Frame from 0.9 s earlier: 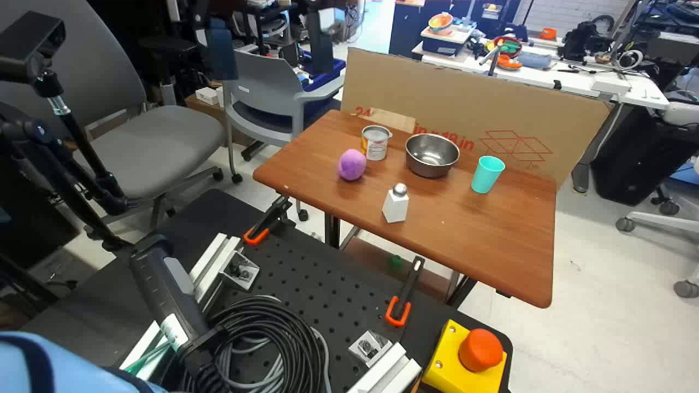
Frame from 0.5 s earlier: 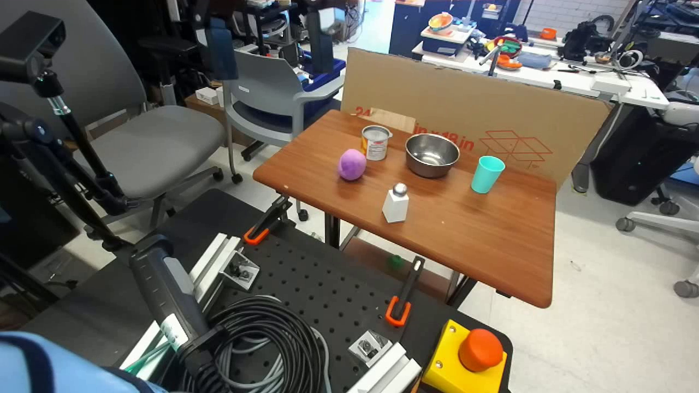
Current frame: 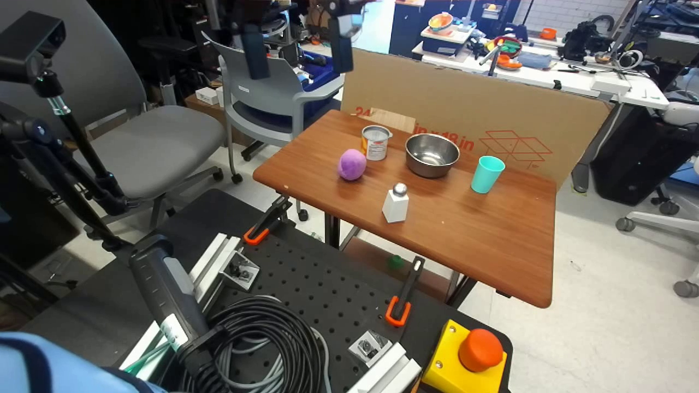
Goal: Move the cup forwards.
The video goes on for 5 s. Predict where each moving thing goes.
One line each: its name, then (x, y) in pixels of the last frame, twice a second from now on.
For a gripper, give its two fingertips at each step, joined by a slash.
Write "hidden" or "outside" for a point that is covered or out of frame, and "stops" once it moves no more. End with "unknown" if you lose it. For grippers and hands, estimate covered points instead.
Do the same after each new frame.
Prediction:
teal plastic cup: (487, 175) (487, 175) (487, 175) (487, 175) (487, 175) (487, 175) (488, 175) (488, 177) (492, 182) (508, 182) (518, 172)
gripper: (345, 71)/(268, 77) (467, 120)/(410, 116) (574, 141)/(524, 128) (598, 156)/(558, 141) (551, 165)/(525, 146) (535, 173)/(511, 155) (519, 183)/(496, 166) (517, 197)/(495, 177) (510, 193)/(498, 183) (520, 177)/(519, 177) (531, 162)/(530, 162)

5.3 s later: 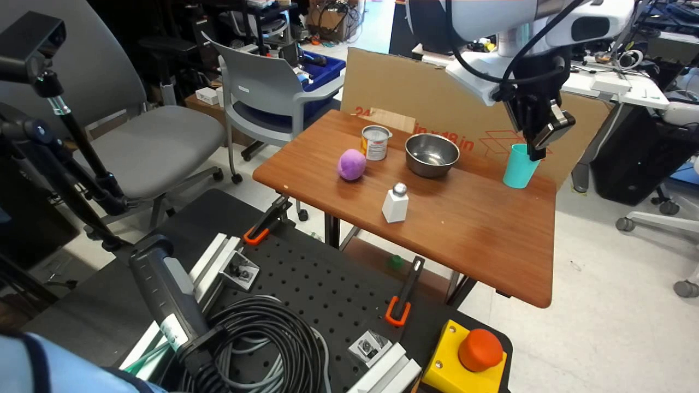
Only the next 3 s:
teal plastic cup: (522, 166) (544, 173) (535, 205) (525, 239) (523, 248) (523, 253) (512, 248)
gripper: (537, 158)/(536, 158) (559, 164)/(558, 163) (554, 225)/(553, 224) (534, 237)/(533, 236) (531, 244)/(530, 243) (528, 247)/(526, 241) (530, 252)/(520, 222)

